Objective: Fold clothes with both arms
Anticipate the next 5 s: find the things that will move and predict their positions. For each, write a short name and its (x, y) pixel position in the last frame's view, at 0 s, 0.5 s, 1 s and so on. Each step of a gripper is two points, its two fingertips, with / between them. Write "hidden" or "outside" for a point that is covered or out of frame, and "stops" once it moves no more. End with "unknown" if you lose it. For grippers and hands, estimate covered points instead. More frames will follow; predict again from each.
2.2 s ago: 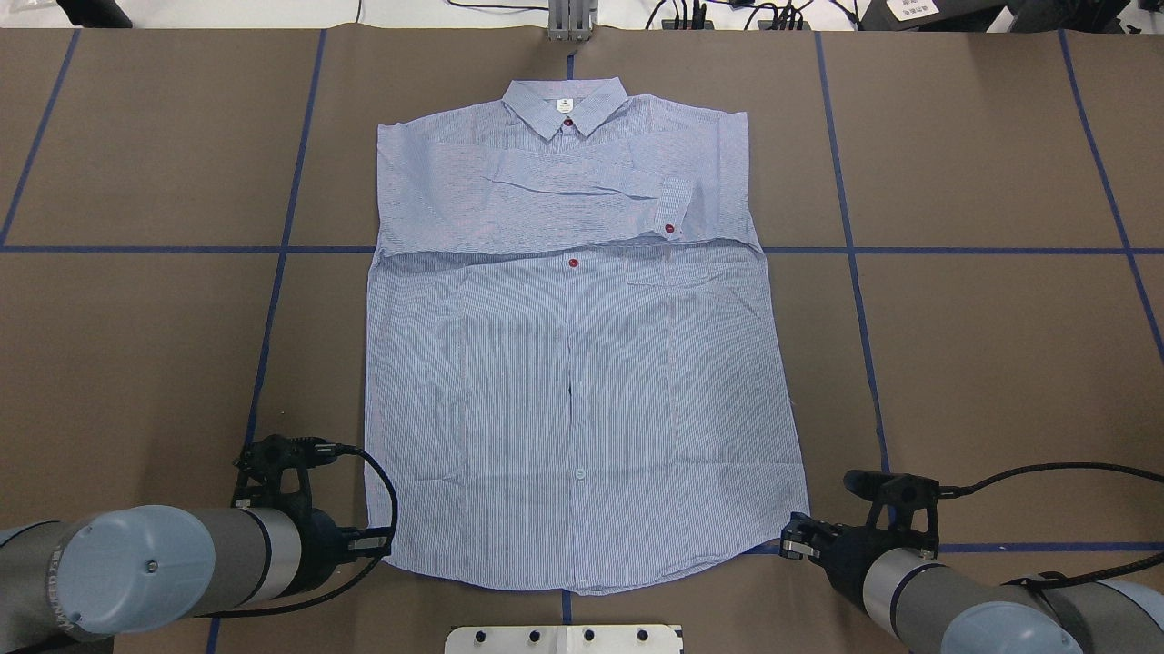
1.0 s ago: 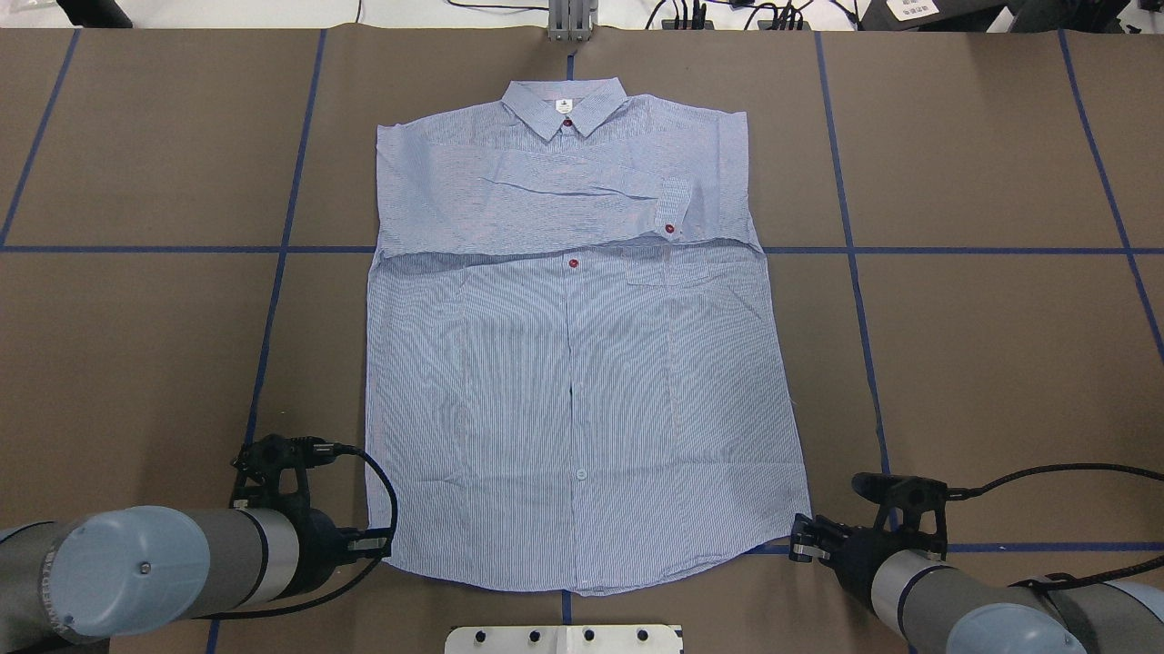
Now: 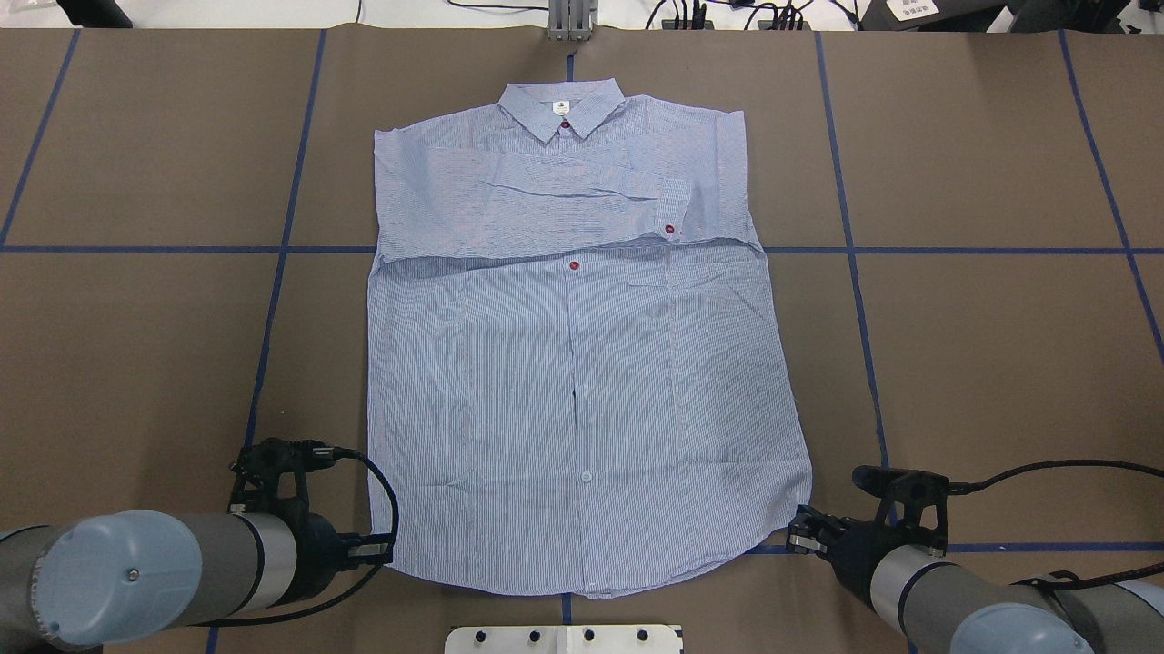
blue striped shirt: (578, 354) (581, 396) (584, 438) (581, 438) (572, 401) (573, 355) (575, 340) stops
robot's left gripper: (380, 546)/(382, 546) (379, 574)/(381, 574) outside (349, 652)/(351, 652) (322, 497)/(325, 496) (330, 355)/(332, 354) (369, 290)/(371, 289) (383, 270)/(385, 270) (376, 250)/(378, 250) (362, 240)/(369, 241) (340, 237)/(393, 240)
robot's right gripper: (800, 512)/(801, 513) (802, 529)/(803, 529) (856, 606)/(857, 606) (828, 542)/(829, 542) (789, 431)/(790, 431) (807, 327)/(808, 327) (765, 265)/(767, 266) (751, 239)/(752, 239) (757, 219)/(758, 219) (762, 218)/(765, 218) (745, 220)/(782, 225)

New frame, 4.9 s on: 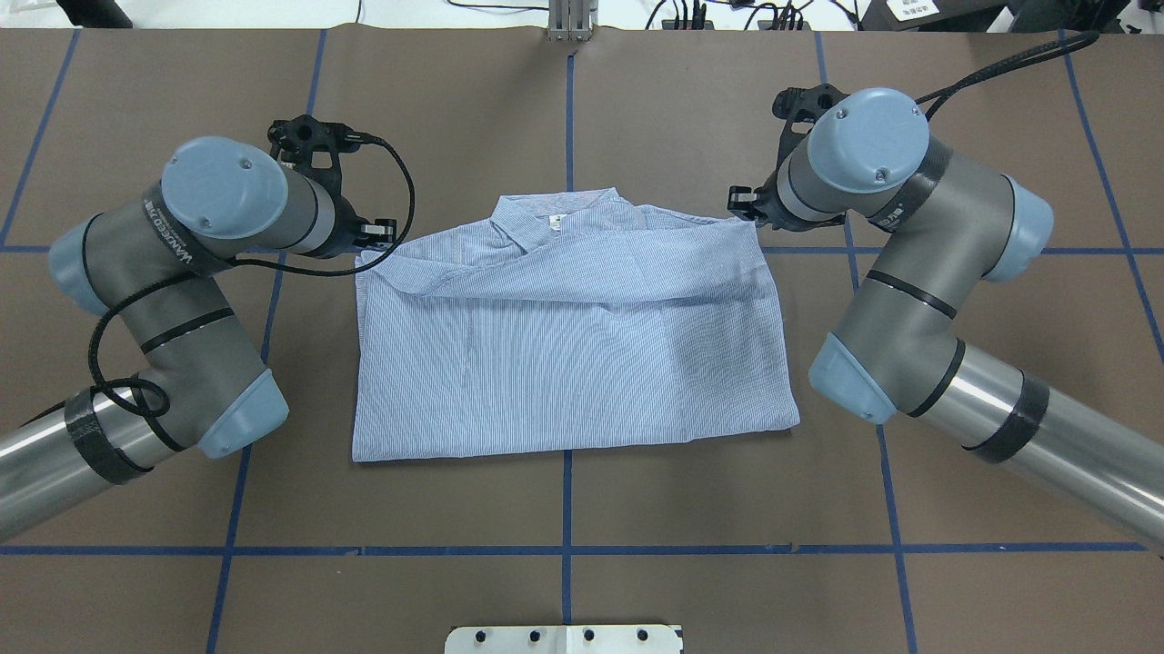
blue striped shirt: (573, 332) (573, 332) (573, 332) (573, 332) (573, 332) (573, 332) (573, 332) (573, 332) (545, 326) (462, 290) (446, 269)
robot's left gripper: (342, 237)/(391, 240) (334, 257)/(397, 260) (332, 338)/(397, 341) (334, 399)/(396, 401) (336, 421)/(394, 424) (351, 437)/(398, 439) (368, 446)/(400, 447) (366, 444)/(366, 444) (289, 347)/(289, 347) (281, 175)/(281, 175) (317, 103)/(326, 105)
robot's right gripper: (747, 221)/(781, 225) (732, 217)/(800, 223) (739, 220)/(807, 224) (739, 220)/(808, 224) (738, 219)/(807, 223) (739, 219)/(807, 223) (739, 219)/(807, 223) (739, 219)/(808, 223) (737, 219)/(806, 224) (734, 216)/(802, 222) (727, 219)/(796, 225)

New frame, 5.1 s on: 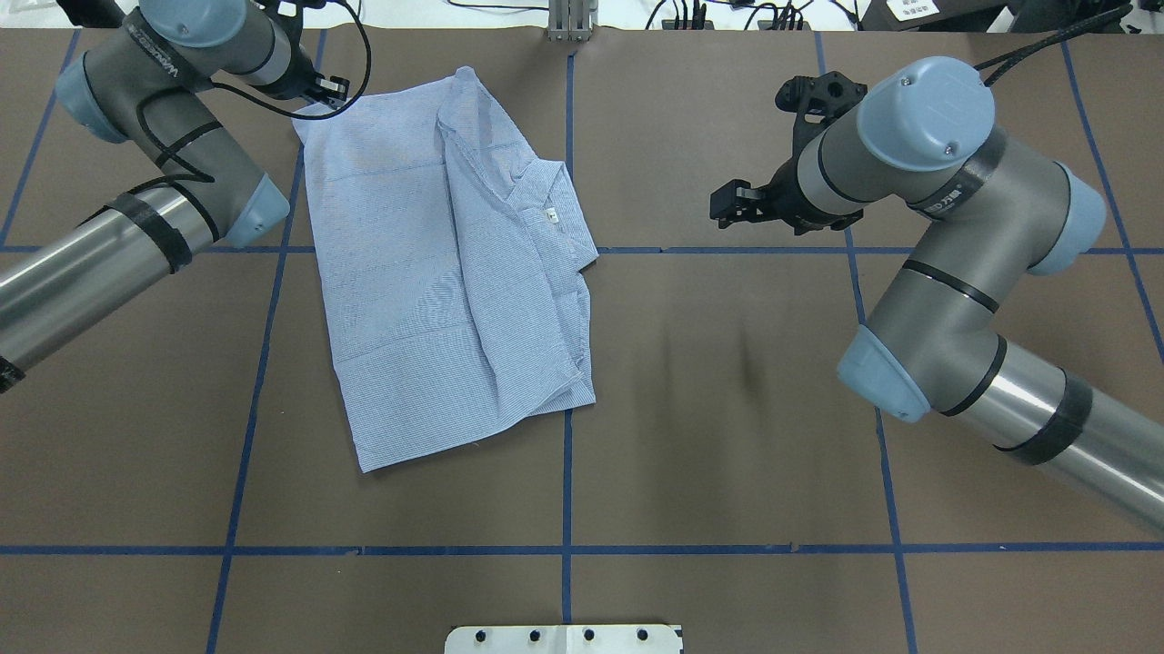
robot's left gripper: (316, 101)/(334, 106) (260, 126)/(318, 140) (208, 162)/(267, 177) (184, 186)/(242, 202) (178, 195)/(236, 209) (171, 200)/(230, 214) (171, 201)/(230, 214) (174, 201)/(232, 214) (178, 201)/(236, 214) (180, 201)/(239, 213) (217, 240)/(276, 242)
robot's right gripper: (722, 221)/(790, 228) (644, 202)/(713, 211) (516, 171)/(585, 169) (461, 188)/(520, 171) (473, 196)/(509, 179) (490, 191)/(511, 180) (501, 182)/(501, 182) (530, 180)/(530, 180) (571, 179)/(571, 179) (579, 191)/(596, 184) (549, 228)/(612, 222)

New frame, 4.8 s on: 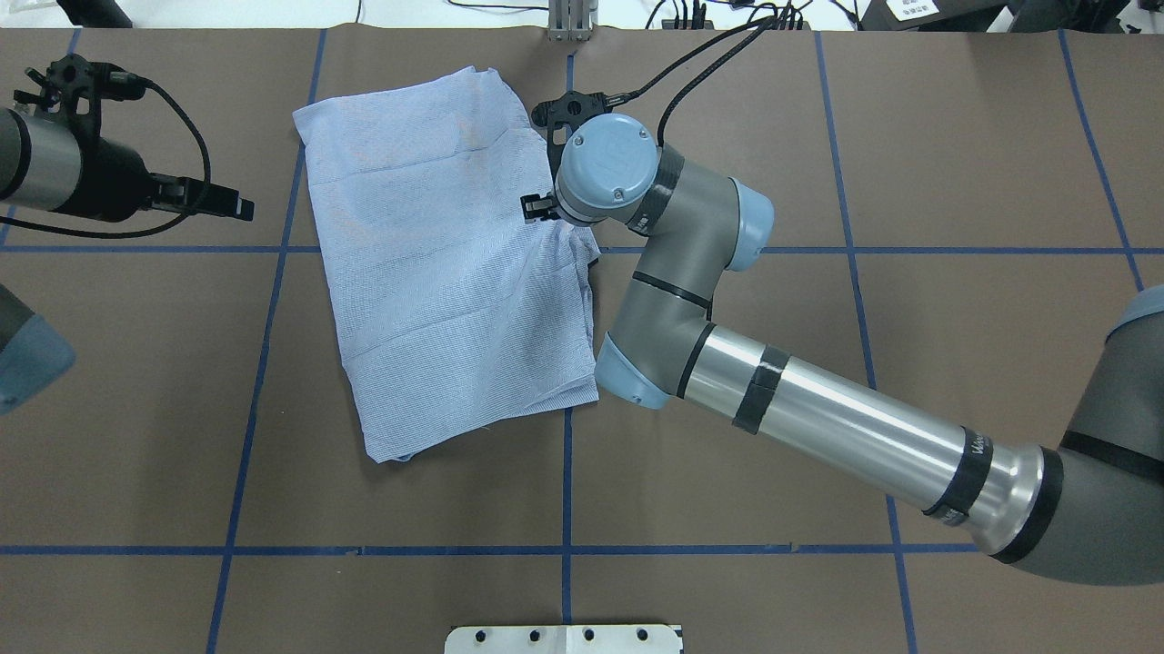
robot's left gripper: (194, 209)/(253, 216) (259, 315)/(319, 305) (328, 421)/(387, 393) (361, 432)/(412, 400) (365, 439)/(410, 411) (368, 454)/(411, 429) (380, 449)/(402, 437) (393, 444)/(394, 444) stops
robot's right gripper: (549, 213)/(597, 204) (581, 253)/(647, 258) (599, 275)/(667, 287) (599, 275)/(668, 288) (599, 276)/(668, 288) (599, 276)/(668, 289) (597, 279)/(666, 292) (579, 314)/(643, 340) (566, 358)/(619, 391) (561, 371)/(605, 405) (562, 381)/(600, 410)

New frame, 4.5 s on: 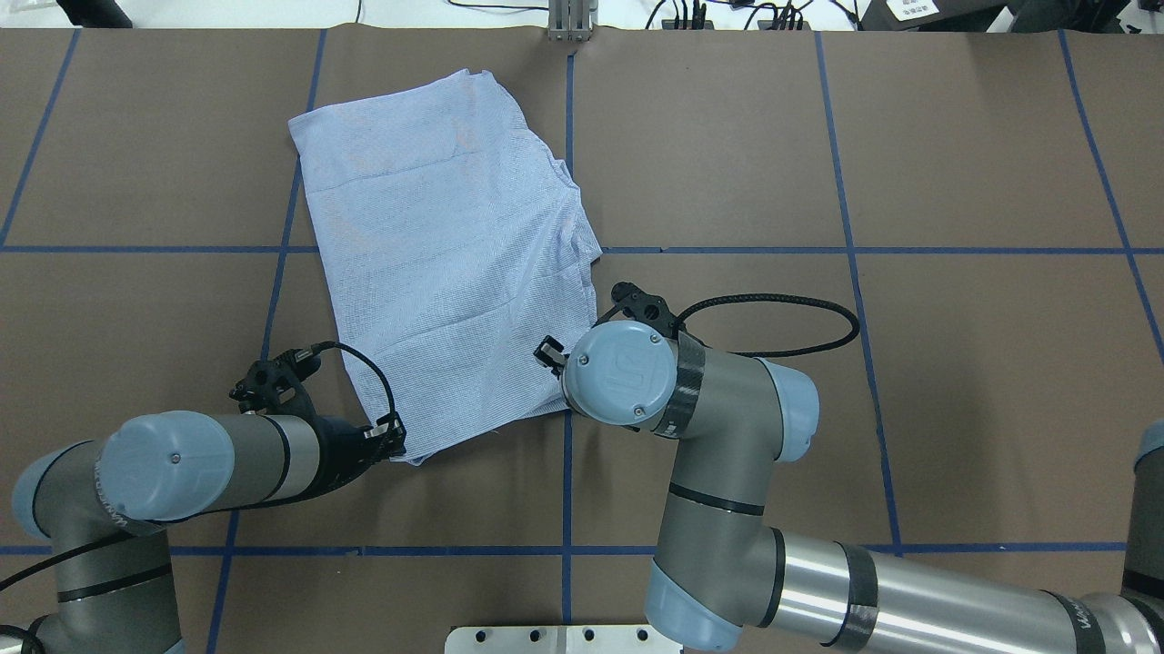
robot's right gripper: (560, 372)/(604, 405) (562, 381)/(600, 410) (568, 385)/(599, 408) (569, 391)/(581, 399) (566, 390)/(566, 390) (561, 381)/(562, 382) (570, 378)/(578, 382) (537, 363)/(593, 385) (547, 365)/(607, 389) (552, 370)/(603, 392) (554, 376)/(603, 397)

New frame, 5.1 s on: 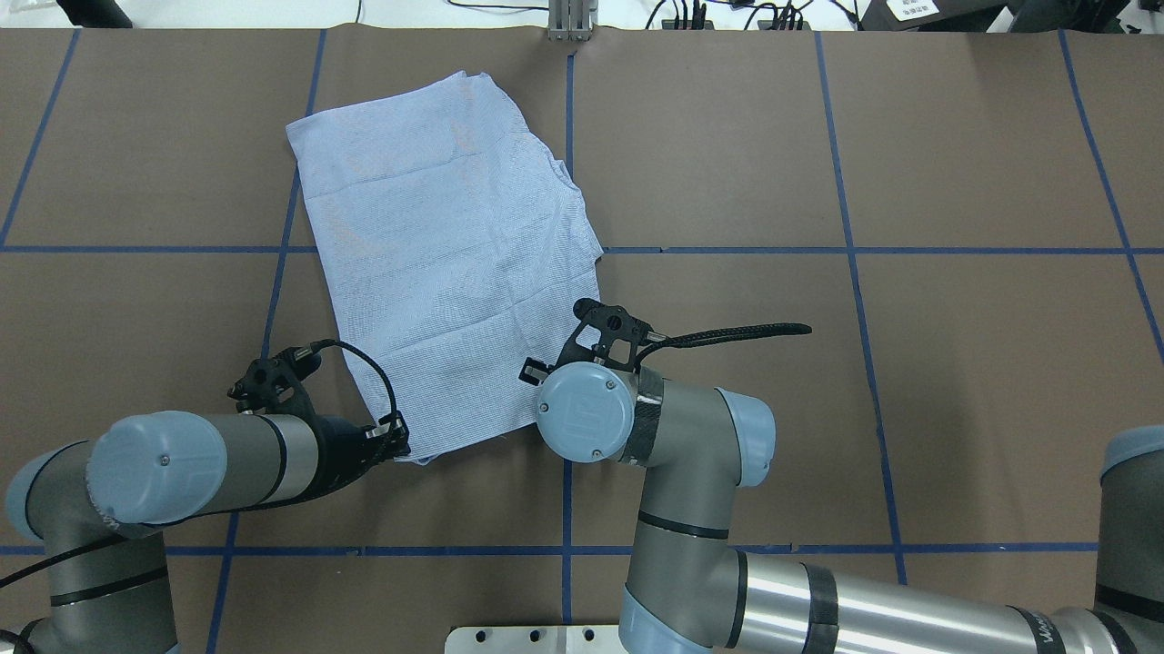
blue striped shirt: (447, 265) (447, 265) (447, 265) (459, 277) (486, 314) (520, 368) (514, 349) (503, 320) (495, 306) (495, 276) (495, 256)
robot's left gripper: (404, 446)/(405, 446) (404, 446)/(405, 445) (404, 446)/(405, 445) (414, 451)/(415, 450) (436, 470)/(437, 469) (446, 505)/(448, 505) (442, 476)/(444, 475) (436, 356)/(437, 355) (415, 261)/(417, 261) (402, 224)/(403, 224) (399, 186)/(400, 186)
robot's right gripper: (555, 377)/(602, 397) (559, 378)/(592, 394) (566, 383)/(569, 385) (572, 372)/(575, 374) (607, 426)/(610, 428) (634, 472)/(637, 475) (621, 403)/(624, 405) (572, 297)/(576, 299) (554, 232)/(557, 233) (545, 213)/(548, 214) (549, 198)/(553, 199)

